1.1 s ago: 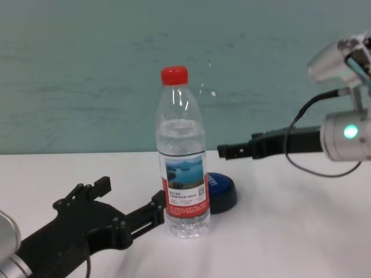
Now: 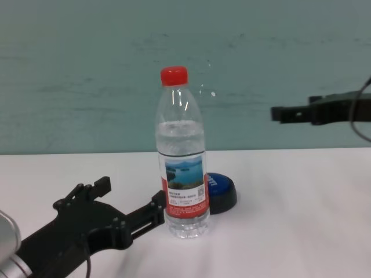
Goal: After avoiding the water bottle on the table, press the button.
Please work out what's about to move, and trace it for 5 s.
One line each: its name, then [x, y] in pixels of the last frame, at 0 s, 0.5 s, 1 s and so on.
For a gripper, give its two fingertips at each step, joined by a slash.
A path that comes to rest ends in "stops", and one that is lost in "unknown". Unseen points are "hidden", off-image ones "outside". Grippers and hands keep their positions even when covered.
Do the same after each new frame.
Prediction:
robot's right gripper: [280, 96]/[317, 88] [322, 72]/[363, 65] [348, 67]/outside [343, 89]/outside [320, 124]/[367, 116] [305, 148]/[352, 136] [310, 155]/[357, 142] [307, 154]/[353, 142] [287, 157]/[332, 147] [282, 173]/[325, 163] [288, 184]/[330, 174]

